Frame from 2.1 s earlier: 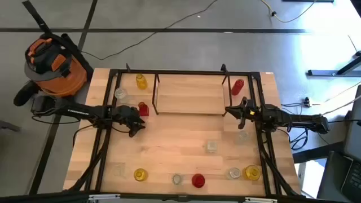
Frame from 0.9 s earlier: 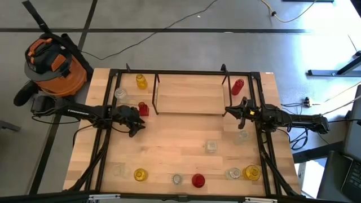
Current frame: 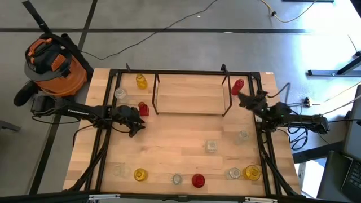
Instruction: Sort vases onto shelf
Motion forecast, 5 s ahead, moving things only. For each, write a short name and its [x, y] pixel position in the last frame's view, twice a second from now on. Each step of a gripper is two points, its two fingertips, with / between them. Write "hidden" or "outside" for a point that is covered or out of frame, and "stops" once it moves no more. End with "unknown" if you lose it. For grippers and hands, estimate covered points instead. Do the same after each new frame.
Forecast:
robot's left gripper: [145, 123]/[146, 127] [153, 123]/[152, 122] [111, 69]/[105, 74] [108, 33]/[106, 43] [147, 23]/[151, 29] [142, 43]/[147, 47] [142, 42]/[147, 46] [141, 52]/[145, 56] stops
robot's right gripper: [237, 93]/[237, 93] [263, 82]/[263, 82] [275, 72]/[275, 72] [285, 47]/[285, 47] [253, 33]/[253, 33] [247, 38]/[249, 37] [247, 60]/[255, 58] [242, 78]/[247, 76] [238, 81]/[243, 80] [236, 82]/[240, 81] [234, 85]/[238, 84]

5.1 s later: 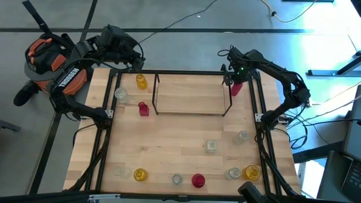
tall red vase: [237, 87] [230, 78] [224, 68] [219, 62] [219, 74] [218, 84] stops
robot's left gripper: [141, 55]/[145, 59] [141, 54]/[145, 58] [142, 51]/[147, 55] [147, 52]/[152, 56] [150, 56]/[154, 60] [150, 55]/[154, 60] [149, 55]/[153, 59] [149, 55]/[153, 59] [149, 54]/[154, 58] [150, 54]/[154, 58] [152, 50]/[156, 55]
robot's right gripper: [235, 85]/[237, 85] [240, 85]/[240, 85] [243, 63]/[243, 63] [220, 63]/[220, 63] [217, 71]/[217, 71] [218, 80]/[218, 80] [216, 82]/[217, 81] [215, 81]/[218, 78] [212, 80]/[215, 78] [234, 110]/[236, 107] [246, 137]/[250, 135]

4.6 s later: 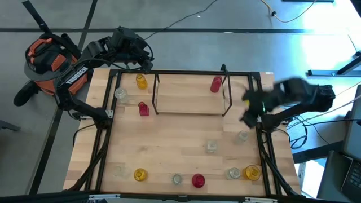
tall clear vase: [241, 137] [241, 137] [241, 137] [235, 135] [213, 110] [195, 87] [192, 84] [198, 82] stops
robot's right gripper: [240, 120]/[243, 117] [246, 137]/[250, 135] [246, 135]/[251, 134] [242, 133]/[242, 133] [219, 113]/[219, 113] [201, 79]/[201, 79] [192, 78]/[192, 78] [203, 75]/[203, 75] [201, 77]/[201, 77] stops

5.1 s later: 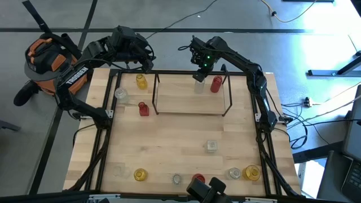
clear glass vase: [233, 174] [233, 174] [233, 174] [233, 174] [233, 174] [233, 174] [233, 174] [234, 174] [235, 175] [232, 170] [225, 157]
robot's left gripper: [152, 52]/[156, 57] [152, 52]/[156, 57] [152, 52]/[156, 57] [153, 57]/[157, 62] [156, 64]/[159, 69] [159, 60]/[162, 65] [158, 61]/[162, 65] [159, 60]/[162, 65] [160, 61]/[163, 66] stops
robot's right gripper: [202, 78]/[203, 76] [201, 76]/[202, 74] [197, 85]/[198, 83] [214, 136]/[213, 133] [220, 164]/[221, 161] [239, 173]/[241, 170] [235, 172]/[237, 169] [236, 173]/[238, 170] [238, 174]/[239, 171] [235, 173]/[236, 172] [232, 153]/[232, 153]

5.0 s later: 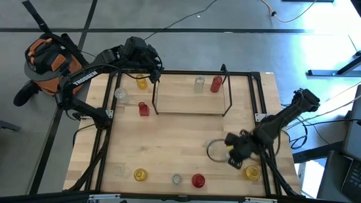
clear glass vase: [225, 157] [213, 117] [201, 100] [197, 94] stops
robot's right gripper: [232, 153]/[232, 153] [217, 112]/[217, 112] [204, 97]/[204, 97] [199, 92]/[199, 92] [201, 88]/[201, 88] [200, 89]/[200, 89] [200, 89]/[201, 88] [202, 88]/[204, 86] [225, 115]/[227, 113] [252, 159]/[253, 157] [254, 168]/[255, 165]

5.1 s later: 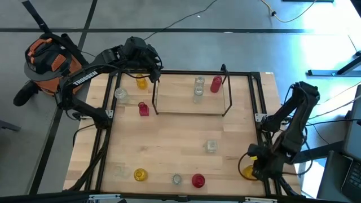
wide yellow vase: [252, 173] [250, 175] [238, 160] [221, 129] [191, 105] [179, 95] [180, 91] [182, 87] stops
robot's left gripper: [160, 62]/[163, 67] [160, 62]/[163, 67] [162, 61]/[165, 66] [167, 84]/[165, 90] [167, 78]/[167, 85] [165, 80]/[165, 87] [165, 79]/[165, 86] [165, 79]/[165, 86] [165, 79]/[165, 86] [164, 82]/[166, 87] [173, 83]/[173, 83]
robot's right gripper: [254, 168]/[255, 166] [254, 175]/[255, 172] [242, 160]/[242, 160] [226, 127]/[226, 127] [192, 97]/[192, 97] [179, 89]/[179, 89] [185, 83]/[185, 83] [185, 83]/[185, 83] [183, 82]/[185, 80] [184, 76]/[187, 74] [199, 59]/[202, 57]

